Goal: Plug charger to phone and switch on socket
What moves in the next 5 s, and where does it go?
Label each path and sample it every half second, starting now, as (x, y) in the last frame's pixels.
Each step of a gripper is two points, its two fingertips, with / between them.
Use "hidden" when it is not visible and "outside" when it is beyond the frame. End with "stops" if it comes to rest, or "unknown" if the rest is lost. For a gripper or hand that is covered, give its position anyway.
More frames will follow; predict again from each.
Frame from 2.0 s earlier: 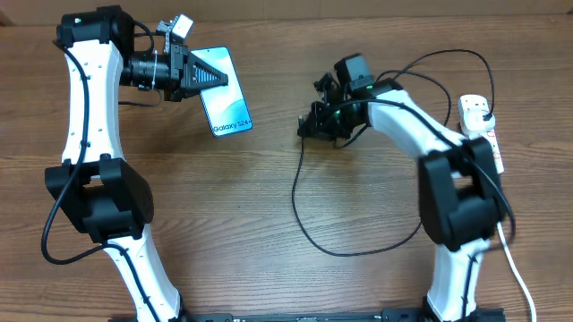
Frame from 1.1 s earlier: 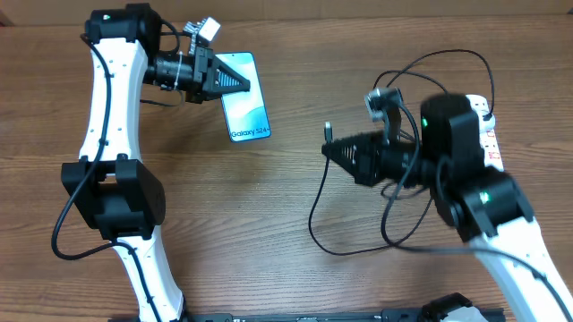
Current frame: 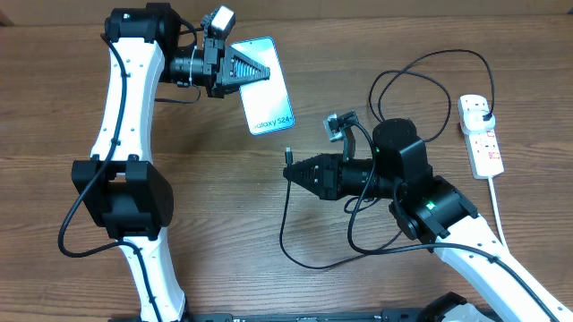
blue-screen smartphone: (262, 86) (272, 93) (280, 98) (281, 97) (282, 97) (284, 97) stops
robot's left gripper: (268, 72)/(268, 72) (286, 85)/(286, 85) (288, 85)/(288, 84) (288, 84)/(288, 83) (289, 84)/(289, 83) (292, 84)/(292, 84) stops

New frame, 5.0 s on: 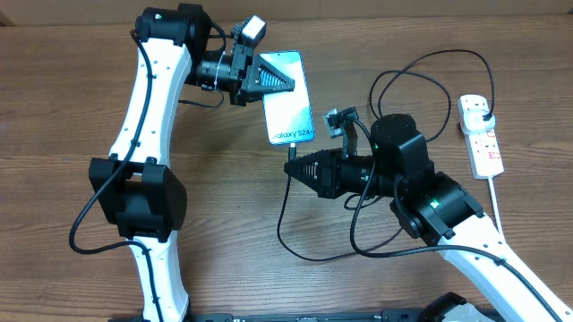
blue-screen smartphone: (286, 98) (288, 99) (289, 100) (290, 101) (289, 104) (289, 107) (281, 113) (267, 120) (259, 124) (249, 128) (244, 131)
black charger cable plug: (292, 152) (293, 153) (294, 154) (295, 155) (293, 157) (292, 159) (282, 164) (266, 169) (261, 168) (254, 170) (250, 172)
robot's left gripper: (294, 84)/(294, 84) (294, 86)/(294, 86) (294, 87)/(294, 86) (298, 89)/(298, 89) (298, 90)/(298, 90) (299, 93)/(299, 93) (291, 104)/(291, 104) (272, 110)/(272, 110) (263, 119)/(263, 119) (254, 123)/(254, 123) (247, 123)/(247, 123)
robot's right gripper: (289, 167)/(289, 167) (289, 167)/(289, 167) (290, 167)/(290, 167) (292, 167)/(292, 167) (295, 165)/(295, 165) (296, 158)/(303, 156) (296, 160)/(314, 160) (305, 167)/(325, 169) stops

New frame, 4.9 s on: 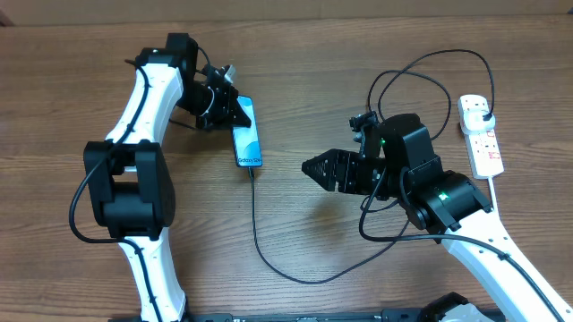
blue-screen smartphone: (245, 131) (238, 130) (238, 135) (237, 139) (238, 142) (238, 142) (239, 143) (239, 144) (244, 145) stops
black charger cable plug: (252, 173) (244, 170) (242, 174) (241, 179) (241, 182) (242, 182) (243, 182) (244, 182) (250, 182) stops
robot's left gripper: (248, 124)/(248, 124) (240, 122)/(241, 122) (243, 135)/(243, 134) (243, 135)/(243, 135) (242, 135)/(244, 135) (241, 136)/(245, 135) (243, 136)/(243, 136) (242, 138)/(244, 136) (236, 140)/(242, 137) (232, 141)/(239, 138) (230, 142)/(234, 140)

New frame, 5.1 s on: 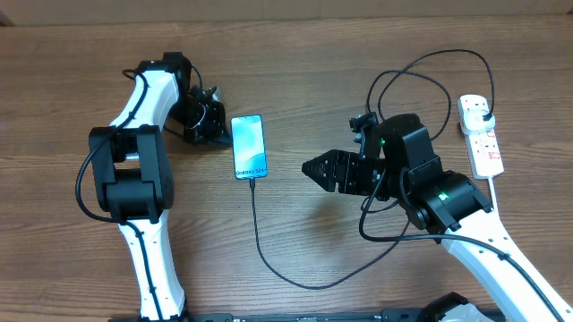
robot's left gripper: (230, 142)/(232, 141) (218, 124)/(219, 124) (197, 64)/(197, 64) (188, 62)/(188, 62) (184, 58)/(186, 58) (165, 58)/(193, 56) (154, 58)/(206, 54) stops
robot's right gripper: (306, 168)/(327, 171) (309, 173)/(329, 176) (309, 172)/(330, 175) (309, 172)/(330, 175) (309, 172)/(330, 175) (309, 172)/(330, 175) (311, 171)/(332, 174) (332, 171)/(353, 176) (375, 157)/(398, 166) (408, 157)/(426, 167) (475, 141)/(485, 151)

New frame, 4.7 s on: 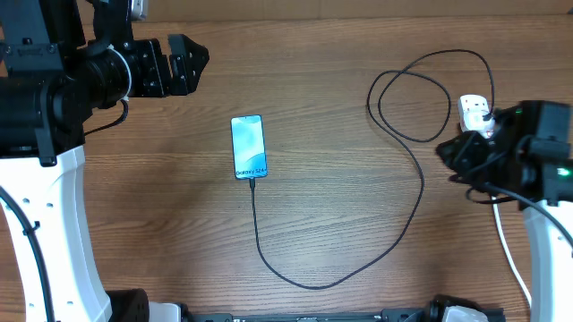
robot's right gripper: (440, 151)/(454, 162) (493, 130)/(499, 139) (522, 123)/(522, 123) (512, 118)/(512, 118) (508, 133)/(508, 133) (509, 133)/(509, 133) (498, 135)/(498, 135) (499, 134)/(499, 134) (499, 133)/(499, 133) (495, 131)/(495, 131) (494, 132)/(494, 132)

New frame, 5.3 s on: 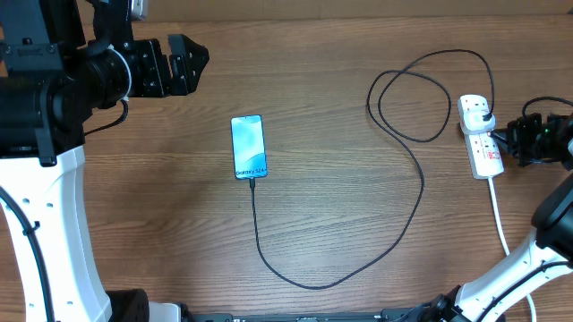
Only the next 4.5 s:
robot's right gripper: (494, 134)/(494, 134) (492, 132)/(492, 132) (487, 134)/(487, 134) (486, 135)/(486, 135) (517, 134)/(517, 134) (484, 130)/(484, 130) (441, 184)/(480, 196) (432, 205)/(477, 222) (443, 176)/(493, 187) (433, 165)/(487, 160)

